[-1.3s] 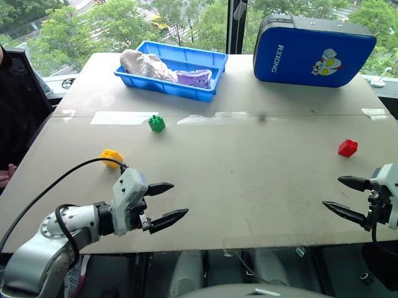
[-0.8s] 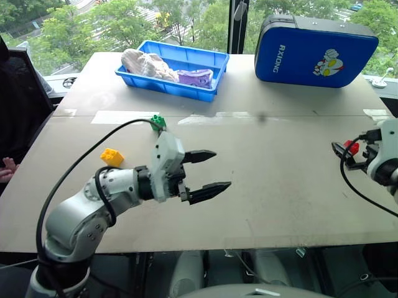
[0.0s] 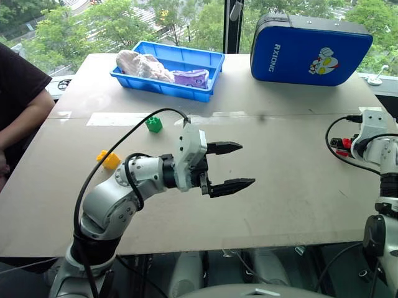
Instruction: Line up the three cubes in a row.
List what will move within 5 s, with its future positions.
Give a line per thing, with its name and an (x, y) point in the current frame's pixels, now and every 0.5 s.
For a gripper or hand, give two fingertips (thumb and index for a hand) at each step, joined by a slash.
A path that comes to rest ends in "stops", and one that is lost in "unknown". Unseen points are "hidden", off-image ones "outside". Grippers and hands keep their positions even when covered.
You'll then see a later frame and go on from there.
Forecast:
red cube: (344, 147) (308, 139) (265, 148) (254, 159) (256, 159) (256, 159) stops
green cube: (154, 125) (152, 125) (153, 125) (154, 124) (154, 124) (155, 124) (156, 123) (159, 122) (172, 131) (192, 146) (211, 160)
left gripper: (243, 147)/(256, 180) (225, 159)/(240, 189) (201, 176)/(216, 206) (191, 183)/(206, 213) (191, 180)/(206, 210) (170, 167)/(191, 185) (150, 127)/(169, 132) (155, 119)/(167, 124) (172, 127)/(179, 135) (192, 141)/(197, 152) (212, 155)/(214, 168)
right gripper: (352, 136)/(331, 142) (309, 131)/(299, 142) (264, 139)/(262, 155) (251, 151)/(253, 167) (253, 150)/(255, 167) (250, 139)/(252, 164) (264, 125)/(252, 155) (278, 130)/(259, 161) (285, 142)/(265, 173) (289, 157)/(270, 188) (292, 170)/(275, 201)
human hand: (9, 168)/(4, 174) (11, 168)/(6, 177) (13, 166)/(9, 175) (14, 166)/(9, 175) (13, 167)/(9, 176) (16, 165)/(11, 174) (18, 162)/(15, 171) (19, 158)/(15, 167) (19, 156)/(17, 165) (20, 154)/(18, 162) (20, 153)/(20, 160)

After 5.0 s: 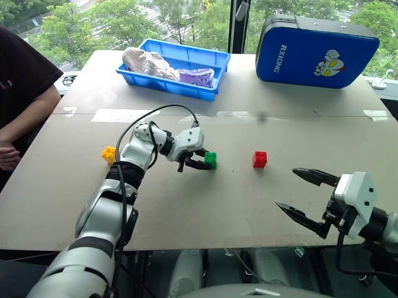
yellow cube: (113, 156) (112, 157) (111, 158) (112, 157) (111, 156) (126, 150) (154, 148) (169, 154) (179, 158) (181, 160) (183, 160)
left gripper: (211, 155)/(213, 168) (194, 145)/(201, 159) (169, 132)/(183, 149) (120, 141)/(143, 151) (104, 151)/(125, 156) (128, 144)/(142, 153) (159, 142)/(168, 155) (175, 149)/(179, 162) (187, 152)/(187, 168) (184, 152)/(185, 175) (154, 166)/(168, 181)
right gripper: (292, 170)/(275, 201) (288, 167)/(271, 198) (282, 163)/(267, 195) (270, 162)/(260, 196) (267, 165)/(259, 201) (272, 167)/(261, 202) (275, 167)/(263, 202) (278, 169)/(265, 203) (280, 169)/(267, 204) (285, 170)/(272, 203) (309, 175)/(295, 203)

